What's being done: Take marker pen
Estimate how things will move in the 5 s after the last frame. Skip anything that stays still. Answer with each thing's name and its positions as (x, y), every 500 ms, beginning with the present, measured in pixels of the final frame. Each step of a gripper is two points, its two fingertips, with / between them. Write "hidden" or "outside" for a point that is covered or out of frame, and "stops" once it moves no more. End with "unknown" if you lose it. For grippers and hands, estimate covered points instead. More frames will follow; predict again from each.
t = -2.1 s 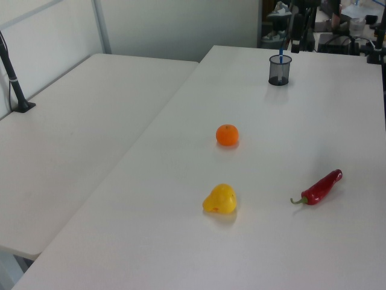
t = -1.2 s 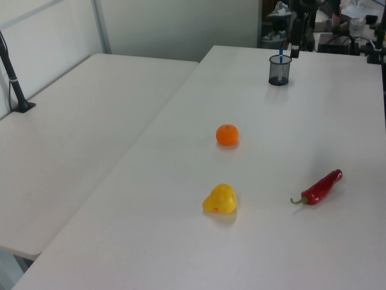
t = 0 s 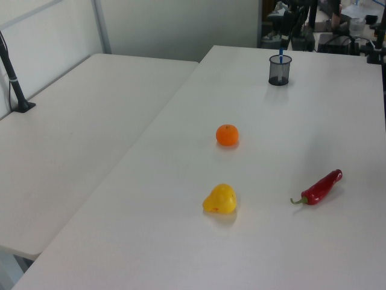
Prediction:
blue and white marker pen: (280, 66) (280, 66) (280, 66) (280, 66) (280, 66) (280, 66) (280, 66) (280, 66) (280, 66) (284, 65) (283, 54)
gripper: (295, 37)/(284, 47) (293, 17)/(275, 26) (292, 13)/(273, 20) (287, 23)/(269, 28) (284, 34)/(268, 37) (286, 38)/(272, 41) (289, 45)/(276, 48) (287, 45)/(274, 48) (285, 49)/(276, 51) (282, 49)/(278, 50) (281, 39)/(278, 40)

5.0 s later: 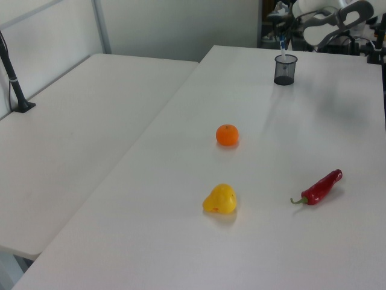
blue and white marker pen: (283, 53) (277, 30) (267, 20) (251, 50) (255, 93) (259, 127) (265, 139) (266, 144) (265, 147) stops
gripper: (281, 36)/(278, 36) outside outside (244, 30)/(241, 30) (243, 77)/(239, 78) (241, 114)/(239, 116) (244, 127)/(243, 129) (245, 133)/(243, 137) (250, 124)/(242, 138) (261, 103)/(251, 117) (285, 62)/(271, 71)

